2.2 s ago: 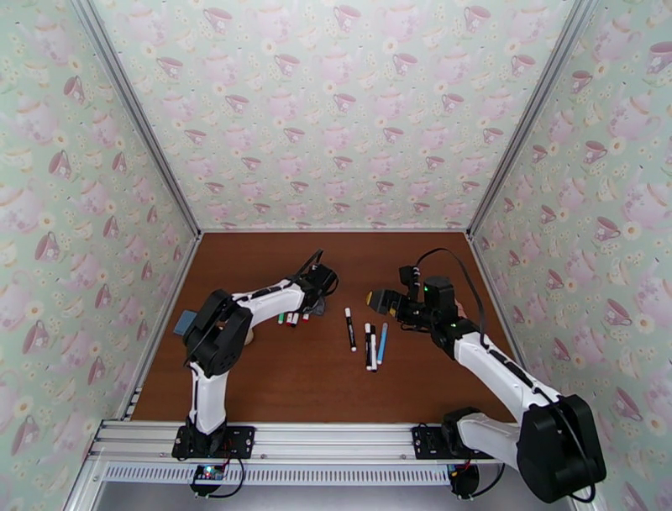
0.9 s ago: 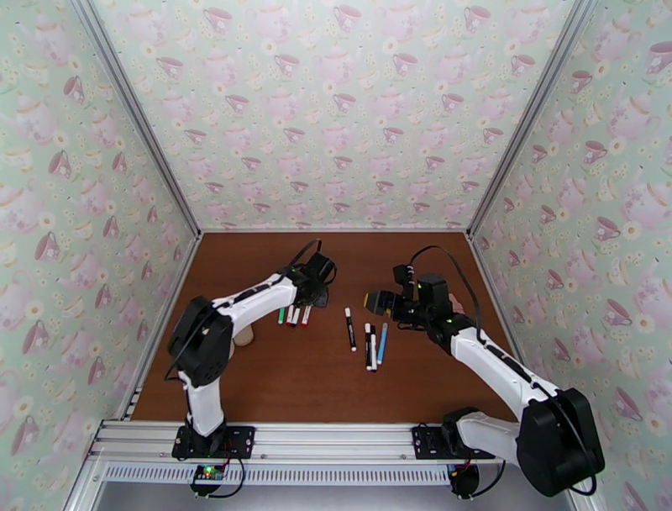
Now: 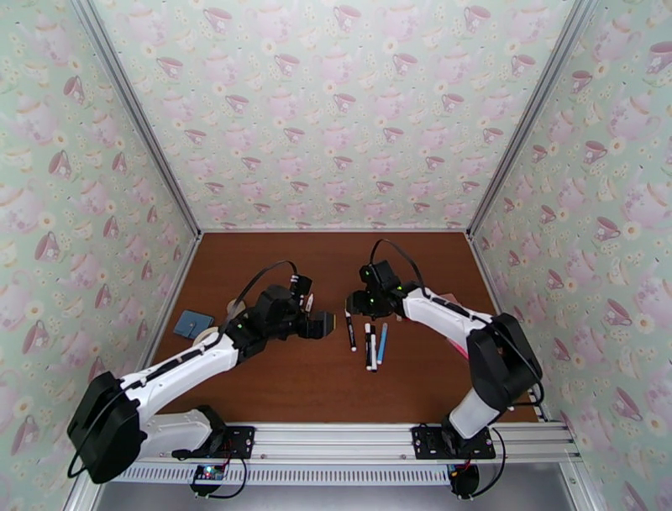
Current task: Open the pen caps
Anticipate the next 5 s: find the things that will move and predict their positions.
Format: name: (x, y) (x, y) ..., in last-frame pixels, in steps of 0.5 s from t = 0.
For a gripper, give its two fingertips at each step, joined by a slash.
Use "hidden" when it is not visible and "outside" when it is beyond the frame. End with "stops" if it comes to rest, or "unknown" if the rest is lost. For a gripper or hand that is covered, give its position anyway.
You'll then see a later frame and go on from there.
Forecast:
black marker: (351, 331) (351, 331) (351, 331) (351, 331) (352, 331) (348, 326) (340, 319) (337, 319) (340, 320) (344, 320) (347, 321)
white marker cap: (348, 312) (348, 312) (348, 312) (348, 312) (348, 313) (347, 305) (342, 297) (341, 296) (344, 298) hidden hidden
left gripper: (335, 329)/(334, 315) (335, 327)/(335, 314) (336, 326)/(335, 313) (336, 326)/(335, 313) (336, 325)/(336, 312) (342, 334)/(342, 322) (352, 334)/(351, 323) (348, 331)/(345, 321) (349, 333)/(346, 326) (353, 333)/(351, 327) (356, 335)/(354, 330)
right gripper: (348, 313)/(348, 300) (346, 313)/(350, 302) (344, 313)/(352, 307) (343, 313)/(352, 311) (345, 313)/(352, 312) (342, 304)/(348, 301) (339, 294)/(341, 287) stops

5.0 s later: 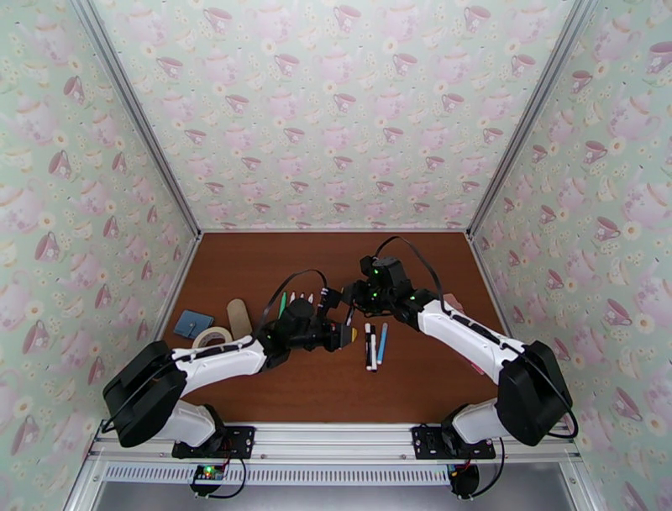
black marker: (348, 321) (348, 321) (349, 321) (353, 320) (357, 326) (356, 334) (346, 329) (331, 318) stops
white marker cap: hidden hidden hidden (363, 298) (369, 303) hidden hidden hidden (403, 338) stops
left gripper: (356, 335)/(354, 330) (357, 336)/(355, 331) (357, 336)/(355, 330) (363, 332)/(361, 327) (363, 338)/(362, 332) (361, 349)/(360, 344) (350, 347)/(349, 341) (335, 337)/(334, 331) stops
right gripper: (342, 296)/(344, 289) (343, 296)/(345, 289) (343, 296)/(345, 288) (349, 289)/(351, 283) (357, 294)/(359, 288) (367, 282)/(369, 276) (380, 292)/(382, 286) (393, 322)/(397, 318) (399, 335)/(406, 334) stops

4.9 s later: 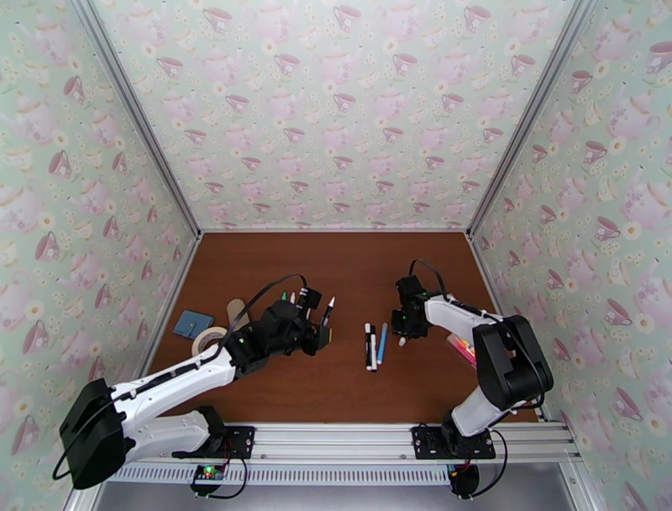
white marker cap: (402, 342) (402, 342) (401, 342) (401, 344) (403, 351) (404, 357) (403, 358) (401, 355) (401, 350) (401, 342) (398, 336)
right gripper: (399, 335)/(406, 336) (399, 337)/(406, 338) (398, 339)/(405, 339) (398, 342)/(405, 342) (399, 348)/(406, 348) (400, 355)/(408, 354) (399, 357)/(407, 356) (397, 353)/(405, 353) (397, 347)/(405, 347) (397, 339)/(405, 339) (394, 332)/(402, 332)

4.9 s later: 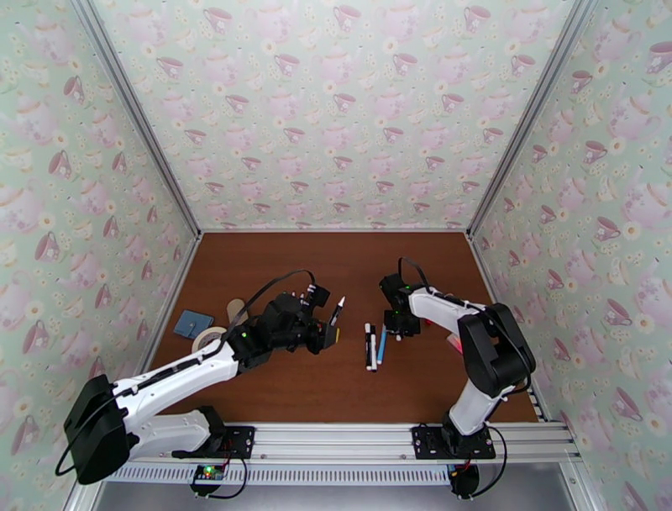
black marker: (333, 318) (331, 318) (327, 320) (324, 312) (321, 312) (319, 314) stops
black marker: (369, 349) (369, 349) (369, 349) (369, 349) (369, 349) (369, 349) (369, 349) (369, 349) (363, 348) (356, 345) (347, 340)
left gripper: (338, 338)/(337, 331) (336, 338)/(335, 331) (332, 336)/(330, 330) (328, 325)/(321, 323) (323, 323)/(316, 321) (322, 324)/(314, 321) (331, 328)/(320, 324) (366, 351)/(355, 347) (365, 356)/(356, 353) (357, 357)/(349, 355) (347, 352)/(340, 349)
right gripper: (395, 333)/(402, 333) (388, 327)/(400, 327) (374, 326)/(376, 311) (370, 328)/(371, 313) (368, 328)/(370, 314) (368, 329)/(370, 315) (369, 331)/(371, 317) (376, 344)/(378, 329) stops

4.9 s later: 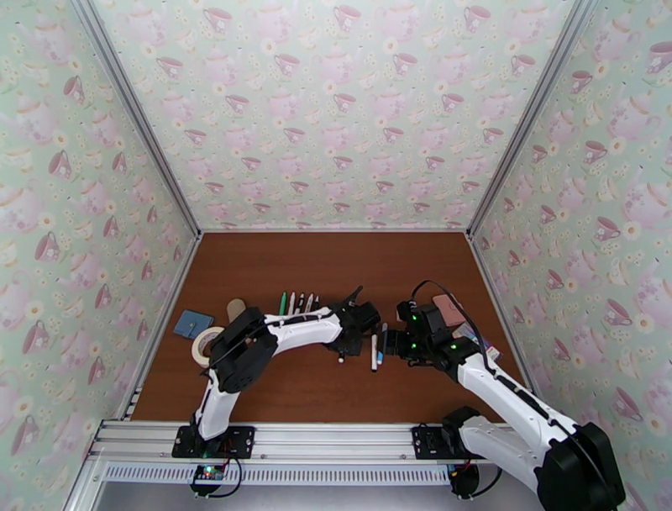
black marker: (348, 342) (345, 334) (353, 333) (357, 331) (358, 333) (361, 334) (364, 335) (374, 337) (374, 352) (365, 349) (352, 333)
white marker cap: hidden (352, 314) (362, 311) (365, 309) (367, 310) (369, 311) (374, 313) hidden hidden hidden hidden
left gripper: (348, 353)/(340, 351) (345, 345)/(339, 342) (355, 340)/(351, 335) (359, 337)/(356, 332) (362, 337)/(358, 332) (365, 338)/(362, 333) (372, 340)/(370, 334) (382, 341)/(380, 336) (375, 365)/(373, 359) (369, 360)/(368, 353) (356, 345)/(355, 339)
right gripper: (376, 349)/(378, 334) (372, 334)/(375, 321) (362, 314)/(366, 302) (358, 304)/(361, 297) (357, 304)/(360, 297) (361, 305)/(364, 299) (364, 306)/(368, 300) (377, 308)/(380, 301) (400, 298)/(403, 291) (405, 307)/(408, 301) (405, 335)/(408, 329)

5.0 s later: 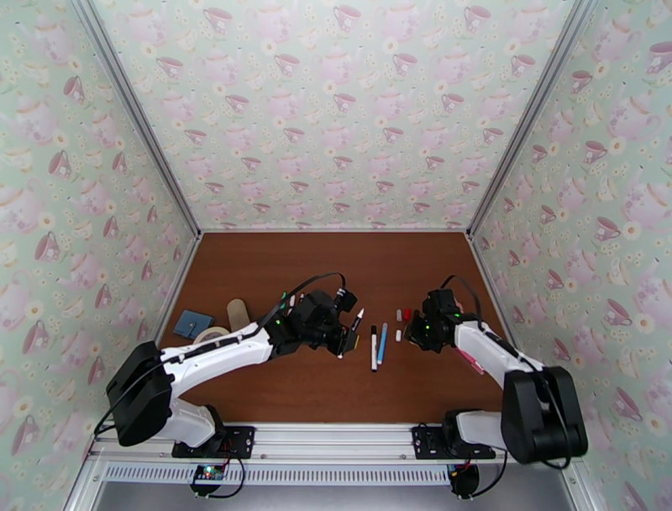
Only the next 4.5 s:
black marker: (352, 333) (349, 334) (347, 334) (341, 329) (334, 320) (328, 318) stops
left gripper: (356, 345)/(355, 339) (354, 345)/(353, 339) (352, 346)/(351, 339) (345, 341)/(342, 336) (336, 333)/(329, 330) (330, 328)/(322, 326) (331, 325)/(321, 323) (332, 322)/(319, 319) (337, 327)/(329, 320) (343, 333)/(342, 321)
right gripper: (405, 335)/(408, 329) (405, 337)/(411, 335) (404, 336)/(411, 336) (398, 332)/(404, 327) (388, 324)/(391, 312) (377, 322)/(379, 309) (373, 326)/(375, 314) (369, 331)/(371, 319) (369, 332)/(373, 322) (369, 331)/(376, 325)

